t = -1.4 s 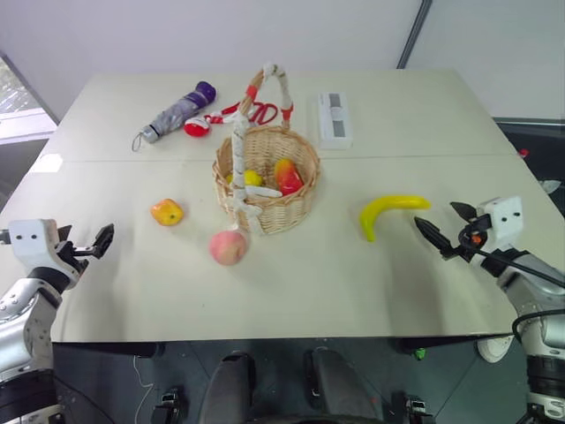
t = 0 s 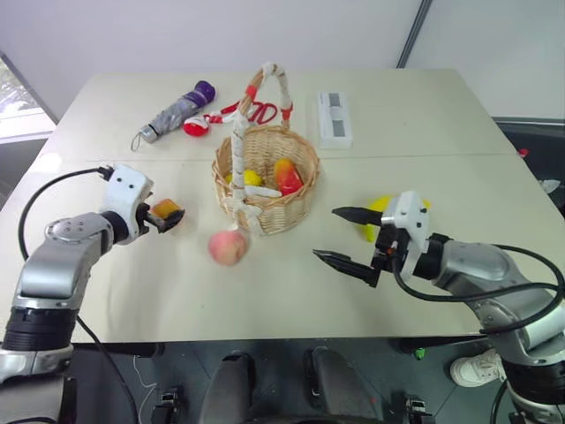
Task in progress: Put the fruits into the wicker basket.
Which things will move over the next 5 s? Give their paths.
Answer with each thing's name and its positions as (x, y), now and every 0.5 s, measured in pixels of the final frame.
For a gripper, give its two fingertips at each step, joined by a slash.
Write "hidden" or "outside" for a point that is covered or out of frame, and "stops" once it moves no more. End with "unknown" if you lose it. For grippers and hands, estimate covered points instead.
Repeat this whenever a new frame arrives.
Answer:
yellow-red mango: (167, 212) (167, 210) (221, 139) (255, 153) (262, 163) (261, 163) (266, 165) (272, 167) stops
pink peach: (228, 247) (228, 247) (228, 247) (225, 247) (229, 247) (228, 246) (180, 184) (192, 157) (230, 160) (247, 180) (248, 185)
wicker basket: (267, 177) (267, 177) (267, 177) (263, 177) (268, 177) (267, 177) (263, 175) (254, 171) stops
yellow lemon: (248, 179) (248, 179) (248, 179) (243, 179) (247, 179) (246, 179) (243, 175) (242, 164) stops
red-orange mango: (288, 178) (288, 178) (288, 178) (287, 177) (290, 178) (288, 178) (284, 179) (273, 185) stops
left gripper: (185, 210)/(156, 203) (183, 213)/(161, 200) (239, 146)/(216, 128) (219, 128)/(188, 108) (227, 214)/(200, 190) (238, 252)/(218, 226) (191, 189)/(173, 170) (203, 161)/(182, 146) (242, 163)/(219, 146) (258, 171)/(230, 149) (267, 203)/(243, 172)
right gripper: (313, 251)/(332, 210) (306, 250)/(326, 209) (306, 241)/(326, 200) (304, 238)/(325, 198) (297, 241)/(314, 199) (293, 248)/(309, 205) (292, 248)/(309, 205) (291, 245)/(308, 201) (292, 243)/(309, 201) (293, 243)/(310, 201) (349, 225)/(377, 200)

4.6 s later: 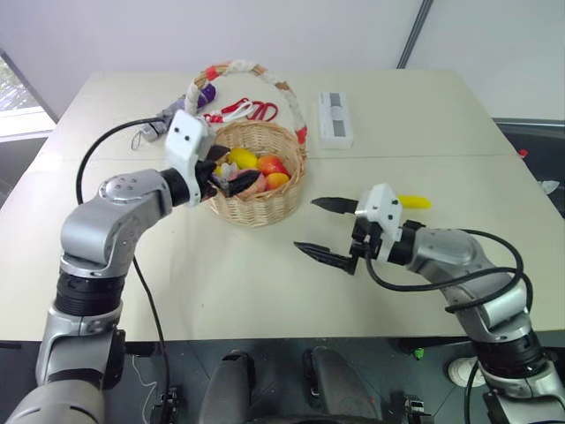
yellow-red mango: (273, 168) (273, 168) (271, 168) (267, 168) (267, 168) (268, 168) (270, 168) (267, 167) (286, 164) (388, 149) (460, 153)
pink peach: (249, 185) (248, 185) (245, 186) (242, 186) (241, 186) (242, 186) (244, 186) (241, 185) (259, 179) (356, 151) (428, 143)
yellow banana: (387, 208) (387, 208) (385, 207) (374, 200) (341, 187) (270, 165) (216, 154) (216, 158) (238, 154) (349, 118) (436, 112)
wicker basket: (252, 170) (252, 170) (249, 170) (245, 170) (244, 170) (245, 170) (247, 170) (244, 170) (263, 166) (367, 143) (441, 142)
left gripper: (260, 172)/(231, 149) (269, 211)/(246, 177) (282, 230)/(263, 193) (271, 225)/(251, 188) (246, 212)/(223, 179) (224, 210)/(197, 181) (210, 205)/(180, 180) (224, 204)/(195, 180) (240, 200)/(213, 175) (277, 203)/(252, 174) (279, 205)/(254, 177)
right gripper: (293, 243)/(311, 201) (363, 220)/(394, 199) (380, 218)/(400, 185) (369, 204)/(376, 182) (342, 188)/(348, 170) (271, 169)/(282, 133) (218, 159)/(237, 107) (253, 151)/(280, 122) (296, 140)/(318, 128) (405, 145)/(423, 126) (463, 165)/(483, 146)

